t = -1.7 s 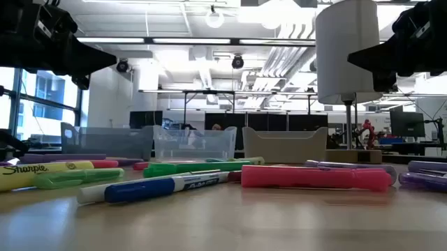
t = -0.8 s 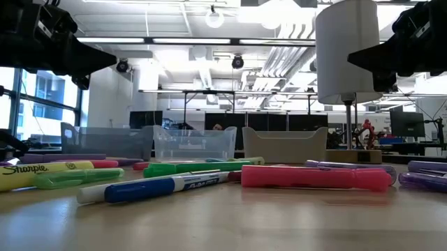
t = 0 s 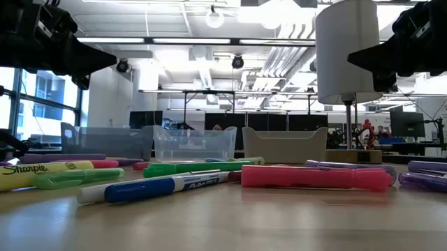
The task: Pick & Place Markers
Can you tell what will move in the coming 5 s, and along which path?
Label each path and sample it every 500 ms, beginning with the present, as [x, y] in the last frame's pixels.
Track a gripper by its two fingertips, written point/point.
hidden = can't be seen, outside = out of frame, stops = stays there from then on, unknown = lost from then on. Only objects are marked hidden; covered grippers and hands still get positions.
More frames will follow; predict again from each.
robot's right gripper: [348, 57]/[348, 57] [348, 57]/[348, 57] [348, 57]/[348, 57] [348, 57]/[348, 57] [348, 57]/[348, 57] [348, 58]/[348, 58] [348, 58]/[348, 58] [346, 59]/[346, 59] [330, 38]/[330, 38] [261, 61]/[261, 61] [249, 138]/[239, 135]

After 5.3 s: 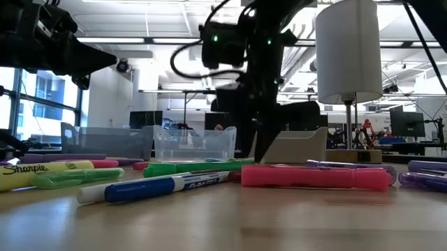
pale yellow highlighter: [246, 162] [250, 162] [252, 162] [267, 111] hidden hidden hidden hidden hidden hidden hidden
robot's left gripper: [115, 64]/[115, 64] [115, 64]/[115, 64] [115, 64]/[115, 64] [115, 64]/[115, 64] [115, 64]/[115, 64] [115, 64]/[115, 64] [115, 64]/[115, 64] [115, 64]/[115, 64] [115, 63]/[115, 63] [115, 58]/[115, 58] [152, 67]/[152, 67]
robot's right gripper: [256, 164]/[246, 161] [254, 170]/[250, 169] [259, 168]/[255, 166] [272, 112]/[270, 112] [294, 122]/[293, 121] [298, 131]/[297, 129] [289, 93]/[289, 94] [283, 59]/[283, 59] [314, 91]/[314, 91] [333, 122]/[333, 122] [362, 120]/[362, 120]

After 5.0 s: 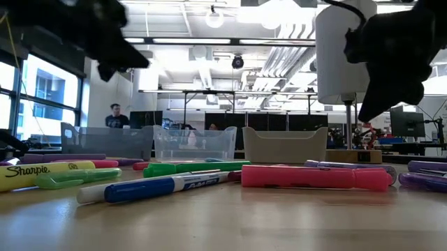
red marker: [170, 165] [168, 165] [168, 165] [172, 165] [172, 165] [190, 120] [198, 111] [200, 124] [200, 147] [200, 156] [200, 156]
robot's left gripper: [152, 67]/[152, 67] [176, 113]/[176, 113] [168, 151]/[176, 150] [162, 179]/[172, 180] [162, 180]/[165, 181] [199, 111]/[200, 111] [196, 114]/[196, 114] [199, 126]/[199, 126] [197, 129]/[197, 129] [202, 109]/[206, 107] [204, 85]/[204, 85]
robot's right gripper: [362, 120]/[362, 120] [373, 108]/[373, 108] [383, 110]/[383, 110] [385, 110]/[385, 110] [384, 109]/[384, 109] [371, 102]/[371, 102] [348, 92]/[348, 92] [340, 89]/[340, 89] [340, 89]/[340, 89] [343, 90]/[343, 90] [349, 91]/[349, 91]

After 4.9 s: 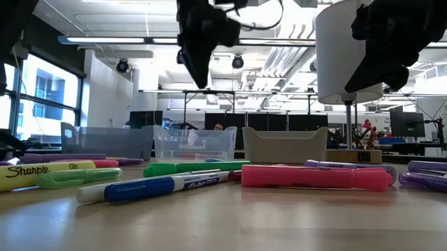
purple highlighter: [351, 172] [351, 172] [351, 172] [351, 172] [351, 172] [349, 172] [324, 114] [290, 73] [266, 88] [273, 121] hidden
robot's left gripper: [202, 89]/[203, 88] [199, 90]/[199, 90] [117, 113]/[117, 113] [97, 89]/[97, 89] [83, 95]/[83, 95] [83, 94]/[83, 94] [83, 94]/[83, 94] [100, 92]/[100, 92] [112, 89]/[112, 89] [123, 78]/[123, 78] [123, 79]/[123, 79]
robot's right gripper: [347, 91]/[347, 91] [350, 86]/[350, 86] [352, 85]/[352, 85] [353, 118]/[357, 118] [341, 157]/[351, 156] [343, 189]/[351, 186] [322, 124]/[327, 125] [290, 78]/[292, 79] [254, 89]/[255, 90] [280, 130]/[280, 129] [286, 129]/[286, 127]

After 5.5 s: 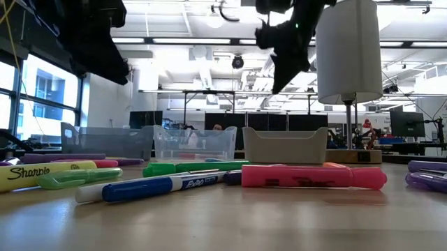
slim pink marker: [85, 165] [85, 165] [85, 165] [85, 162] [99, 141] [142, 99] [127, 115] [116, 132] [120, 155] stops
robot's left gripper: [127, 82]/[129, 73] [118, 111]/[121, 106] [77, 164]/[82, 166] [73, 178]/[76, 179] [91, 144]/[93, 144] [145, 103]/[146, 102] [128, 110]/[129, 110] [111, 128]/[113, 128] [118, 116]/[121, 115] [142, 87]/[142, 87] [118, 120]/[118, 120]
robot's right gripper: [273, 93]/[273, 93] [281, 104]/[281, 104] [299, 103]/[299, 103] [312, 88]/[312, 88] [334, 105]/[334, 105] [321, 94]/[321, 94] [296, 82]/[296, 82] [292, 83]/[292, 83] [293, 82]/[293, 82] [295, 80]/[295, 80] [302, 82]/[302, 82]

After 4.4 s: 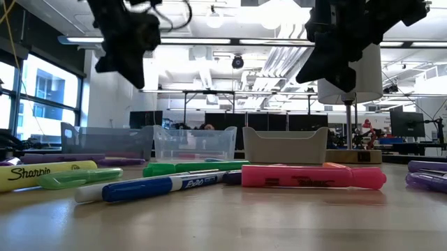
thick pink highlighter: [314, 177] [314, 177] [314, 177] [314, 177] [314, 177] [317, 177] [301, 106] hidden hidden hidden hidden
green marker: [196, 169] [196, 169] [196, 169] [196, 169] [196, 169] [194, 169] [183, 167] [172, 166] [163, 164] [154, 162] [148, 161]
robot's left gripper: [142, 88]/[143, 87] [128, 106]/[128, 106] [105, 112]/[105, 112] [110, 94]/[110, 94] [95, 96]/[95, 96] [96, 95]/[96, 95] [103, 95]/[103, 95] [162, 78]/[163, 68] [200, 75]/[208, 67] [195, 112]/[211, 107] [174, 160]/[190, 160]
robot's right gripper: [296, 80]/[296, 80] [298, 81]/[298, 81] [332, 67]/[332, 67] [314, 71]/[314, 71] [338, 166]/[331, 164] [358, 217]/[353, 213] [308, 90]/[308, 92] [293, 101]/[294, 100] [305, 131]/[305, 126] [312, 95]/[313, 94] [329, 56]/[330, 57]

